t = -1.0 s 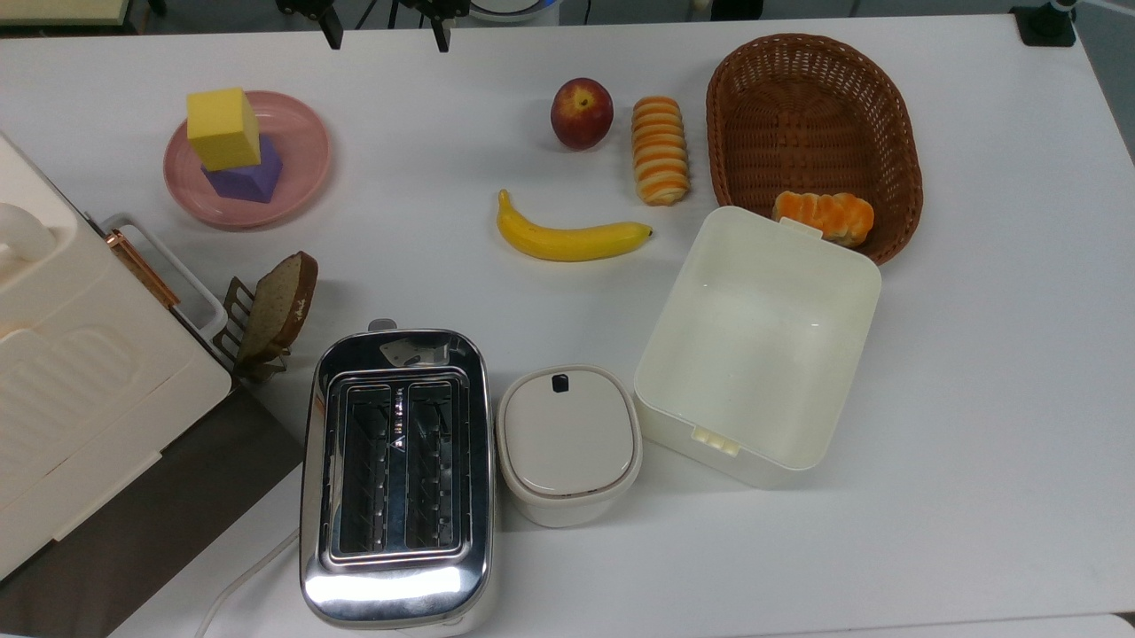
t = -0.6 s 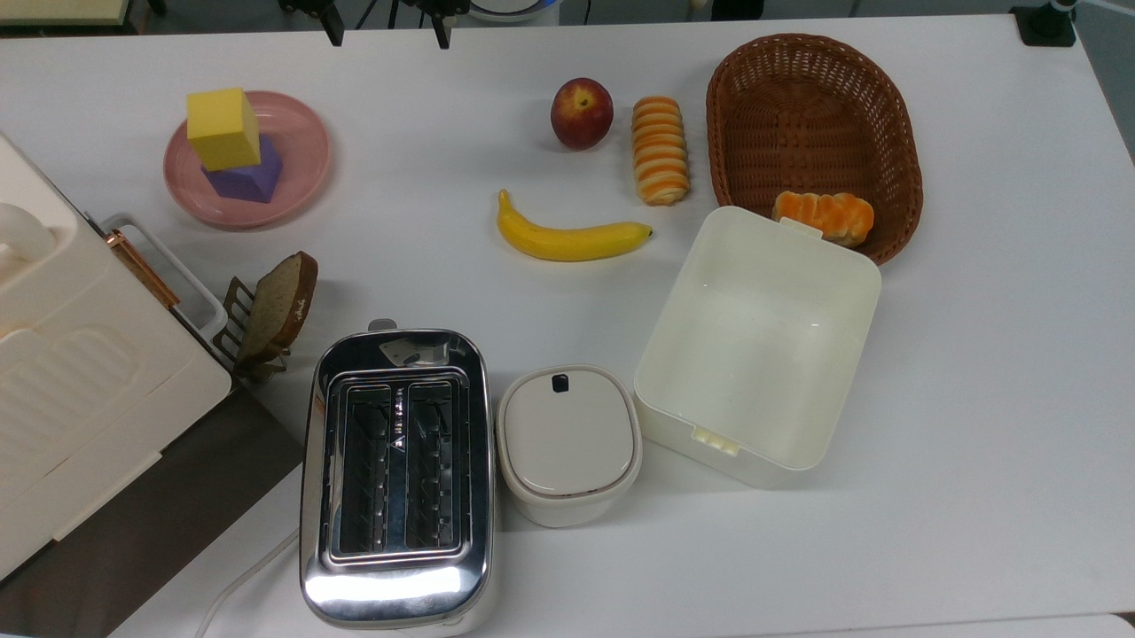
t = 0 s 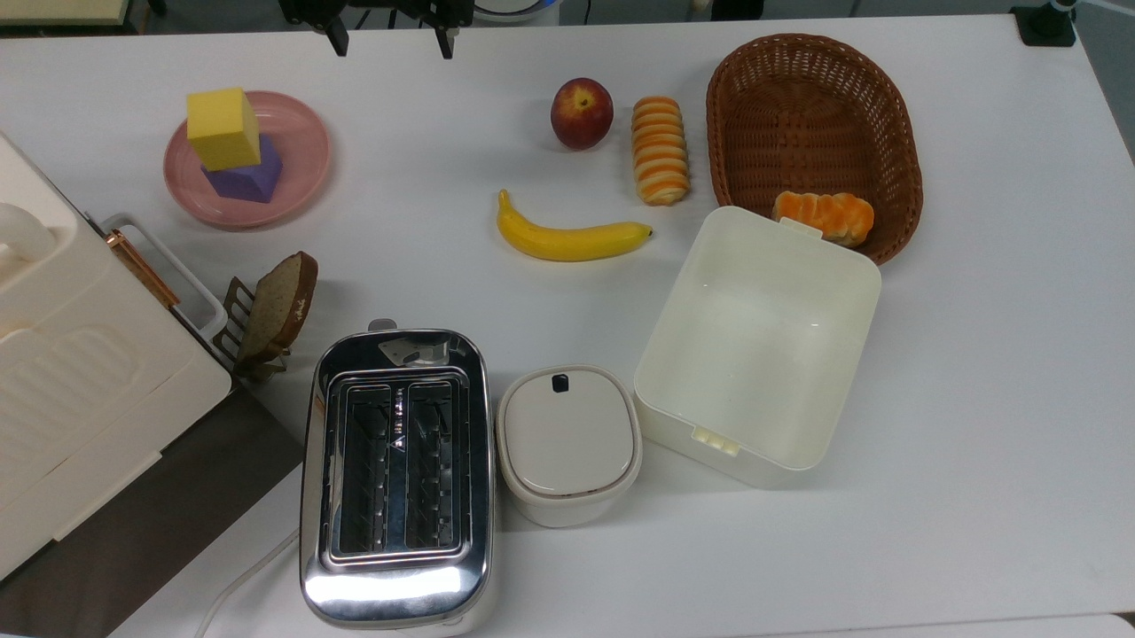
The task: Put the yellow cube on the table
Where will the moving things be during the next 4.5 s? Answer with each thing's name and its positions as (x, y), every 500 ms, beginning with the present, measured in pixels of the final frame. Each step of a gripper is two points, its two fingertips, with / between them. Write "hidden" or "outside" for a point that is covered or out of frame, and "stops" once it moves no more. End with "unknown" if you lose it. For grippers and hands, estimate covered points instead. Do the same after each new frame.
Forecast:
yellow cube: (223, 129) (223, 129) (223, 129) (223, 129) (224, 130) (226, 130) (264, 138) (427, 207) (415, 246) (415, 246)
gripper: (349, 45)/(445, 48) (367, 66)/(460, 62) (365, 88)/(454, 82) (203, 91)/(290, 90) (177, 122)/(256, 113) (195, 140)/(269, 130) (222, 132)/(273, 125) (403, 218)/(450, 217) (394, 219)/(474, 221) (414, 90)/(509, 92)

